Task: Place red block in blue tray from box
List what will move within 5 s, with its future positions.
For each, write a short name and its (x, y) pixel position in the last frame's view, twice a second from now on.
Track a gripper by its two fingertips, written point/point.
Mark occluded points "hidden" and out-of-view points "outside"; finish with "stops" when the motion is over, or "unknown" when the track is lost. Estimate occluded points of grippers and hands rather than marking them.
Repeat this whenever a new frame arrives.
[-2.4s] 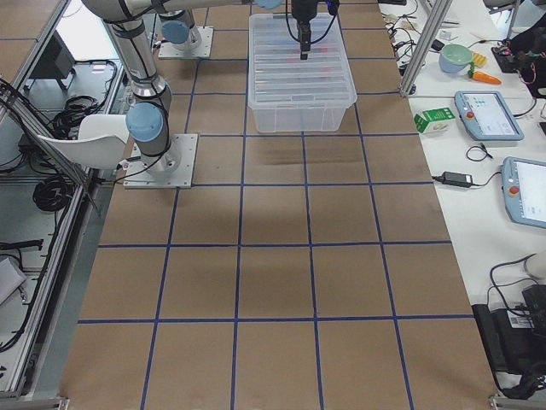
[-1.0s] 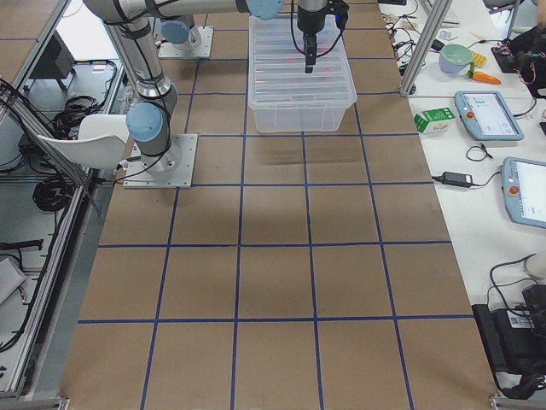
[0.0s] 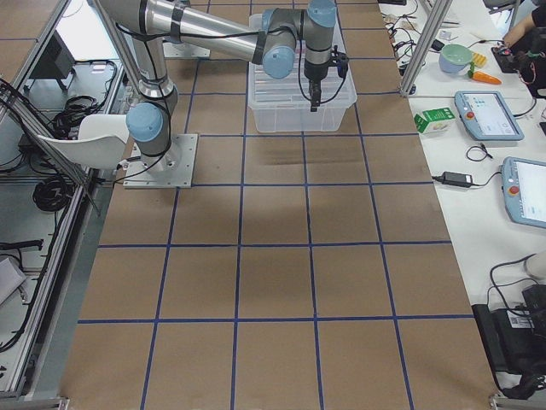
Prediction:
clear plastic box lid: (299, 56) (299, 56) (299, 56) (300, 58) (300, 64) (301, 72) (301, 80) (301, 87) (301, 90) (300, 94) (300, 96)
robot's left gripper: outside outside outside outside outside outside outside outside (284, 4)/(284, 12) (285, 19)/(284, 26) (285, 36)/(284, 43)
robot's right gripper: (312, 94)/(314, 111) (312, 96)/(314, 114) (312, 99)/(314, 117) (312, 102)/(314, 120) (313, 109)/(316, 127) (315, 118)/(317, 137) (315, 130)/(318, 150) (315, 142)/(317, 162) (313, 150)/(316, 172) (313, 150)/(315, 172) (317, 138)/(321, 160)

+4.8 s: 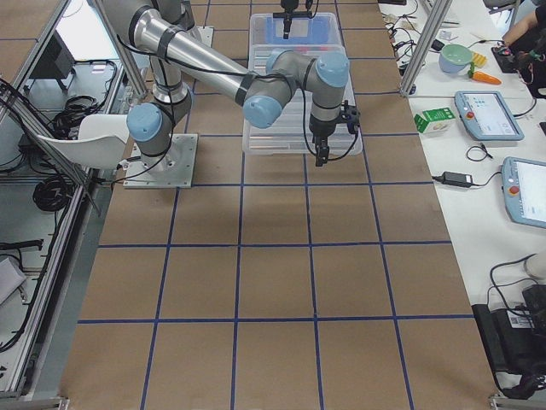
robot's left gripper: (286, 31)/(285, 38) (286, 44)/(285, 50) (288, 52)/(287, 59) (287, 56)/(287, 63) (289, 60)/(288, 64) (294, 48)/(293, 52) (296, 10)/(296, 13) outside (296, 0)/(297, 3) (295, 17)/(296, 20) (293, 24)/(293, 27)
robot's right gripper: (316, 144)/(319, 166) (312, 114)/(316, 137) (301, 86)/(302, 108) (304, 57)/(304, 74) (304, 48)/(305, 64) (305, 48)/(306, 64) (305, 48)/(306, 64) (307, 49)/(308, 66) (312, 72)/(318, 91) (307, 113)/(314, 135) (295, 144)/(299, 167)

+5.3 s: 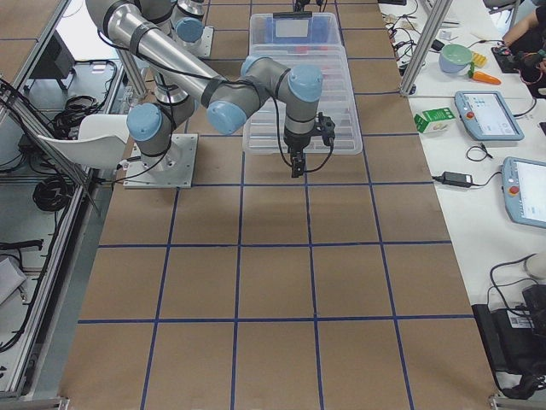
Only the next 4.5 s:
clear plastic box lid: (300, 96) (300, 96) (301, 92) (302, 87) (302, 79) (301, 70) (300, 64) (300, 58) stops
robot's left gripper: (292, 25)/(293, 28) (296, 15)/(298, 22) outside outside outside outside outside stops
robot's right gripper: (291, 154)/(295, 177) (290, 159)/(293, 182) (291, 158)/(293, 181) (295, 149)/(297, 170) (298, 136)/(299, 157) (302, 121)/(302, 140) (302, 111)/(302, 129) (300, 107)/(302, 125) (308, 103)/(311, 121) (305, 78)/(307, 96)

